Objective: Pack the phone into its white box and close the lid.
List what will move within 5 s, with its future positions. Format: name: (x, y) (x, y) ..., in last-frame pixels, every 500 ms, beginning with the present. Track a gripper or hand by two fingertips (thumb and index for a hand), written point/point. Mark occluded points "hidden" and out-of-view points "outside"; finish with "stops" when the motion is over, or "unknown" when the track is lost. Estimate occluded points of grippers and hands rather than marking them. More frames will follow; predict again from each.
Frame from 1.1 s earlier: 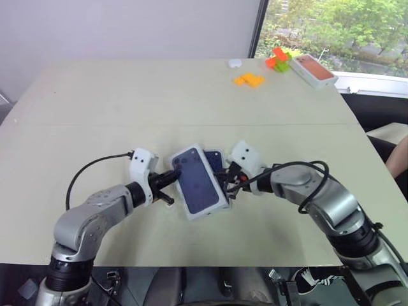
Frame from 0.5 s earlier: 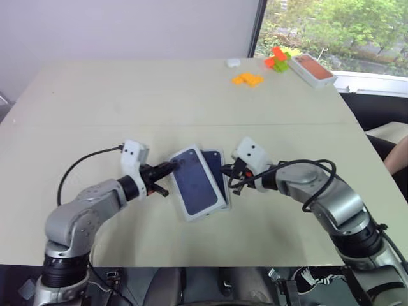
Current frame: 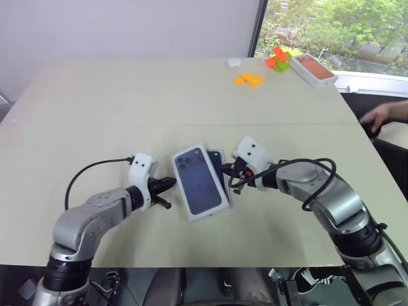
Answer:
white box lid with blue phone picture: (200, 182) (206, 177) (208, 177) (206, 180) (207, 178) stops
left gripper: (176, 179)/(176, 181) (184, 170)/(184, 172) (189, 169)/(189, 172) (183, 165)/(183, 167) (183, 158)/(183, 160) (188, 155)/(188, 157) (190, 155)/(190, 157) (192, 149)/(192, 151) (195, 151)/(195, 153) (195, 167)/(195, 169) (193, 178)/(193, 180)
right gripper: (221, 167)/(221, 169) (224, 165)/(224, 167) (223, 166)/(223, 168) (222, 167)/(222, 169) (224, 165)/(224, 167) (227, 164)/(227, 166) (228, 163)/(228, 165) (231, 151)/(231, 153) (225, 154)/(225, 156) (221, 170)/(221, 172) (223, 182)/(223, 184)
human hand: (372, 131)/(360, 122) (349, 101)/(346, 102) (340, 89)/(339, 94) (346, 91)/(341, 96) outside outside outside outside outside outside outside

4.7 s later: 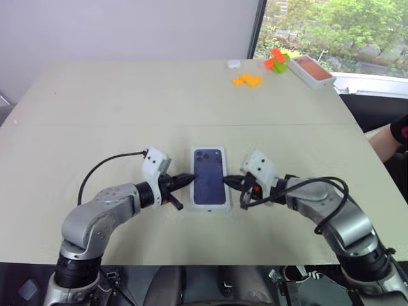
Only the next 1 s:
left gripper: (195, 175)/(195, 177) (191, 180)/(191, 182) (135, 160)/(135, 162)
right gripper: (222, 178)/(222, 180) (224, 184)/(224, 186) (266, 159)/(266, 161)

